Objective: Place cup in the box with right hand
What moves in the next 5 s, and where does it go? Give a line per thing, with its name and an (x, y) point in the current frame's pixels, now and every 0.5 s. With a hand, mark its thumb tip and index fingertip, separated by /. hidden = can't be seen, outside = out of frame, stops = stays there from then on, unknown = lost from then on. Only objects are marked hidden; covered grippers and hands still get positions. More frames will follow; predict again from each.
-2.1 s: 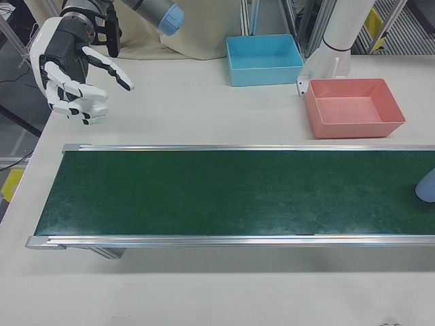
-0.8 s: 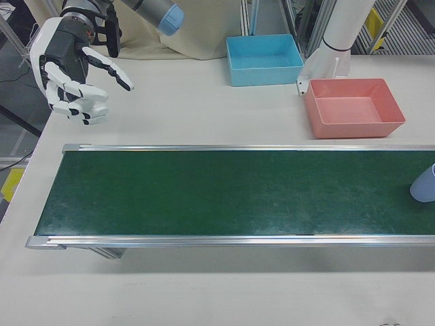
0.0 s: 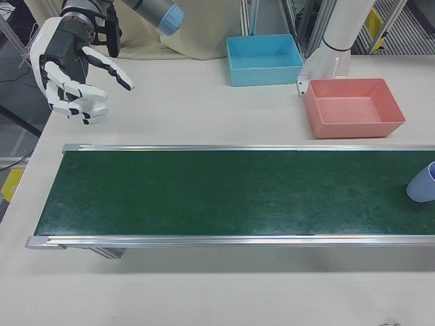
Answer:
blue plastic cup: (434, 181) (432, 181) (430, 181) (427, 181) (425, 181) (423, 181) (421, 181) (419, 181) (417, 181) (414, 181) (412, 181)

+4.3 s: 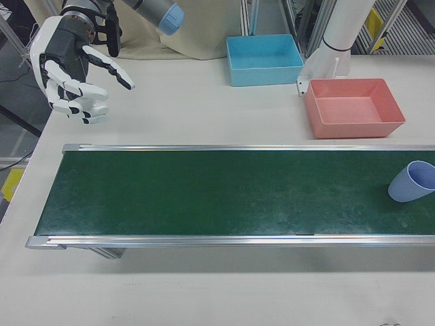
blue plastic cup: (415, 181) (413, 181) (410, 181) (408, 181) (406, 181) (403, 181) (401, 181) (399, 181) (396, 181) (394, 181) (392, 181)

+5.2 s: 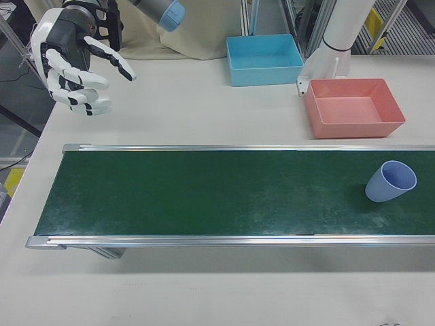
blue plastic cup: (391, 181) (389, 181) (387, 181) (384, 181) (382, 181) (379, 181) (377, 181) (374, 181) (372, 181) (370, 181) (367, 181)
white five-fingered robot hand: (134, 79)/(107, 84) (155, 79)/(132, 88) (177, 84)/(159, 98) (219, 120)/(206, 161) (249, 134)/(241, 185) (273, 138)/(270, 190) (297, 142)/(300, 195) (315, 147)/(320, 198) (327, 154)/(333, 200) (331, 155)/(336, 202) (333, 155)/(338, 205)

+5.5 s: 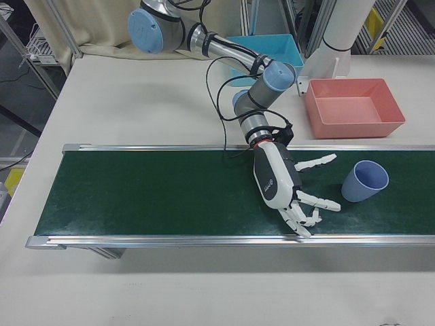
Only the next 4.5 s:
blue plastic cup: (365, 181) (362, 181) (360, 181) (358, 181) (355, 181) (353, 181) (351, 181) (348, 181) (346, 181) (344, 181)
white five-fingered robot hand: (336, 156)/(340, 208) (338, 156)/(342, 208) (339, 156)/(345, 209) (340, 156)/(346, 209) (342, 154)/(349, 207) (344, 153)/(351, 206) (347, 151)/(354, 205) stops

